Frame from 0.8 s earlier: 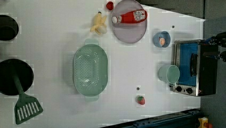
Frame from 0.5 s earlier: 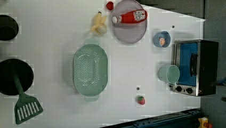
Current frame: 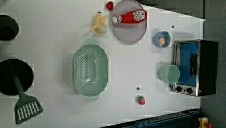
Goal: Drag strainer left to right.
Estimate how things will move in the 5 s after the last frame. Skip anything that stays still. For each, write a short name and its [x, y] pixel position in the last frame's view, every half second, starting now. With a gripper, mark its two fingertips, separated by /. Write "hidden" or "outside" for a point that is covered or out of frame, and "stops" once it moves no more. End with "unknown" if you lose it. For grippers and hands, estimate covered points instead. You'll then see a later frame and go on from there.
green oval strainer: [90, 70] [90, 70] [90, 70] [91, 70] [94, 71] [100, 72] [107, 73] [118, 71] [133, 67] [148, 66] [155, 68]
black robot gripper: outside outside [99, 73]/[108, 92] [91, 64]/[96, 82] [92, 63]/[96, 80] [101, 64]/[103, 80] [109, 64]/[111, 81] [121, 62]/[122, 78] [135, 59]/[135, 74] [148, 59]/[148, 73] [153, 61]/[153, 75]

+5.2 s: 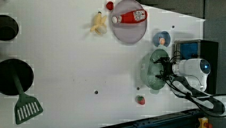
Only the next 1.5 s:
black robot gripper: [154, 63]/[155, 76] [165, 57]/[169, 72] [179, 59]/[185, 75] [201, 70]/[209, 87]

